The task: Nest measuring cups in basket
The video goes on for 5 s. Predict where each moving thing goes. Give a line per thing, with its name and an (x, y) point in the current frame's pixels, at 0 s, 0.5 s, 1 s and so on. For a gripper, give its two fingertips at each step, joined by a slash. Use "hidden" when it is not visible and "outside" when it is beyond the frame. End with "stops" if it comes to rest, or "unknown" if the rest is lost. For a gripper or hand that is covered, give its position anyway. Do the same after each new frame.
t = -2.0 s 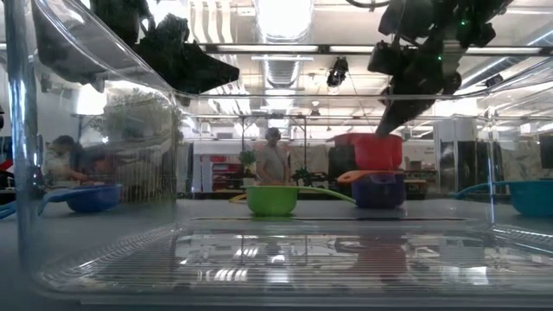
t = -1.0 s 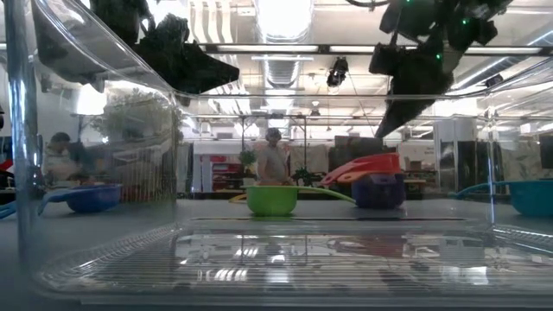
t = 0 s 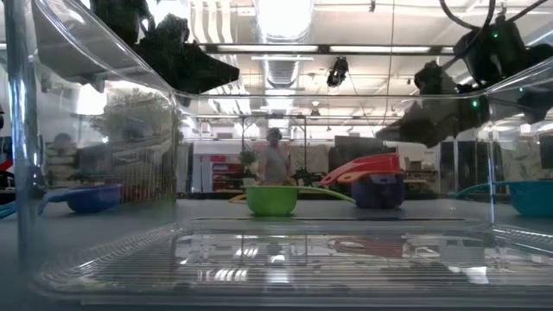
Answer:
red measuring cup: (371, 168) (371, 174) (371, 181) stops
teal measuring cup: (528, 196) (528, 196) (528, 196) (528, 196) (528, 196) (528, 196) (528, 196) (530, 196) (535, 196) (528, 182) (441, 126)
robot's right gripper: (376, 136)/(376, 136) (385, 156)/(385, 156) (387, 163)/(387, 163) (377, 137)/(377, 137) (444, 108)/(444, 108) (494, 138)/(492, 141) (494, 167)/(493, 167) (494, 186)/(494, 185) (501, 194)/(500, 191) (493, 183)/(491, 183) (398, 103)/(396, 105)

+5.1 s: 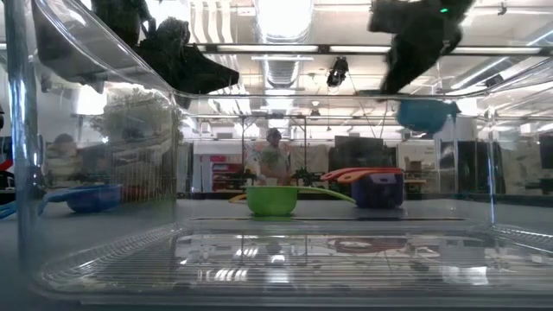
teal measuring cup: (420, 113) (378, 135) (373, 155) (373, 169) (372, 174) stops
robot's left gripper: (238, 80)/(238, 77) (238, 82)/(238, 79) (237, 84)/(238, 81) (237, 84)/(237, 82) (237, 87)/(237, 84) (236, 91)/(237, 88) (258, 109)/(259, 107) (270, 148)/(270, 146) (258, 166)/(257, 164) (254, 169)/(254, 166) (265, 161)/(266, 151)
robot's right gripper: (383, 100)/(380, 102) (344, 131)/(336, 131) (348, 144)/(340, 145) (352, 157)/(341, 158) (351, 114)/(345, 119) (361, 60)/(355, 70) (375, 81)/(369, 88) (375, 83)/(368, 87) (375, 88)/(369, 92) (374, 94)/(369, 97) (374, 94)/(369, 98)

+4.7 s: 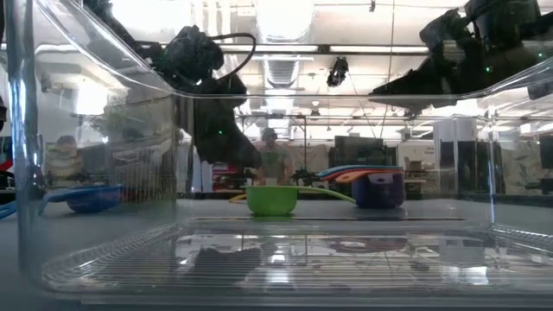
green measuring cup: (278, 199) (278, 199) (274, 193) (274, 191) (288, 144) (301, 122) (310, 112) (317, 116) (325, 122) (335, 120) (347, 117)
robot's left gripper: (259, 166)/(258, 161) (259, 172)/(261, 165) (266, 211)/(268, 207) (270, 201)/(271, 201) (280, 144)/(280, 144) (297, 122)/(297, 122) (305, 115)/(305, 115) (309, 110)/(309, 110) (306, 112)/(309, 112) (280, 118)/(288, 120) (260, 107)/(266, 104)
robot's right gripper: (374, 94)/(369, 98) (374, 94)/(369, 98) (375, 97)/(370, 100) (375, 103)/(371, 105) (372, 101)/(370, 107) (364, 91)/(366, 106) (363, 93)/(366, 109) (363, 89)/(363, 98) (363, 96)/(363, 96) (368, 96)/(368, 96) (393, 97)/(393, 97)

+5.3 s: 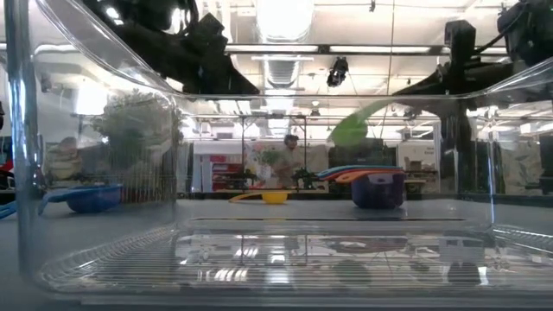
green measuring cup: (353, 128) (355, 131) (355, 124) (356, 123) (354, 127) (351, 129) (352, 125) (354, 119) (356, 113) (382, 132) (379, 140)
robot's left gripper: (252, 98)/(257, 94) (282, 100)/(286, 94) (285, 92)/(289, 86) (336, 73)/(337, 68) (371, 85)/(374, 78) (369, 87)/(370, 87) (362, 90)/(362, 90) (347, 58)/(347, 58) (347, 71)/(347, 71) (383, 103)/(383, 103) (362, 112)/(362, 112)
robot's right gripper: (393, 99)/(393, 99) (378, 82)/(378, 82) (395, 61)/(395, 61) (379, 75)/(379, 75) (375, 80)/(375, 80) (375, 83)/(375, 83) (387, 52)/(387, 56) (405, 40)/(405, 43) (397, 49)/(397, 51) stops

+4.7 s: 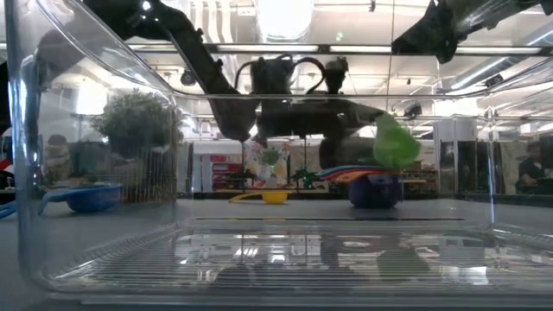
red measuring cup: (368, 181) (362, 181) (363, 181) (364, 181) (364, 181) (364, 181) (364, 181) (364, 181) (366, 179) (370, 181) (379, 179)
green measuring cup: (395, 145) (369, 136) (367, 146) (365, 156) (365, 156) (365, 156) (365, 156) (366, 156) (366, 158) (368, 158) (372, 157)
robot's left gripper: (381, 113)/(381, 113) (354, 106)/(354, 106) (351, 127)/(351, 125) (347, 135)/(348, 118) (335, 120)/(339, 104) (322, 104)/(325, 111) (337, 102)/(338, 115) (352, 116)/(346, 128) (357, 137)/(348, 148) (355, 129)/(348, 142) (352, 133)/(347, 142)
robot's right gripper: (394, 47)/(394, 49) (395, 51)/(395, 53) (395, 56)/(396, 58) (395, 56)/(396, 58) (396, 60)/(397, 63) (393, 64)/(393, 65) (393, 63)/(393, 65) (393, 64)/(394, 65) (403, 58)/(403, 60) (405, 60)/(405, 62) (406, 67)/(406, 69)

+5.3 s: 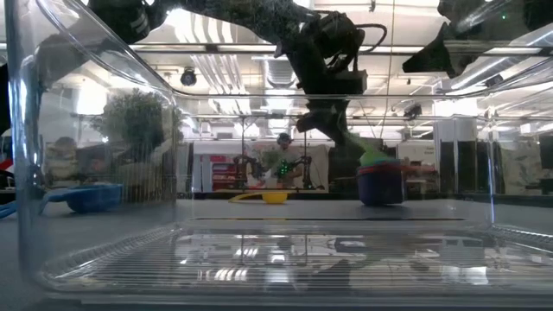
green measuring cup: (375, 156) (381, 146) (372, 120) (355, 84) (337, 47) hidden hidden hidden hidden hidden (352, 51)
robot's left gripper: (346, 139)/(344, 143) (343, 143)/(343, 143) (339, 123)/(339, 123) (326, 120)/(326, 120) (306, 75)/(306, 75) (320, 13)/(320, 13) outside outside (325, 2)/(325, 2) (321, 26)/(323, 22) (306, 42)/(311, 36)
robot's right gripper: (406, 67)/(406, 69) (405, 67)/(405, 68) (405, 67)/(405, 69) (405, 68)/(405, 70) (390, 40)/(389, 43) (385, 20)/(384, 23) outside outside outside (321, 21)/(321, 21) (369, 92)/(369, 92)

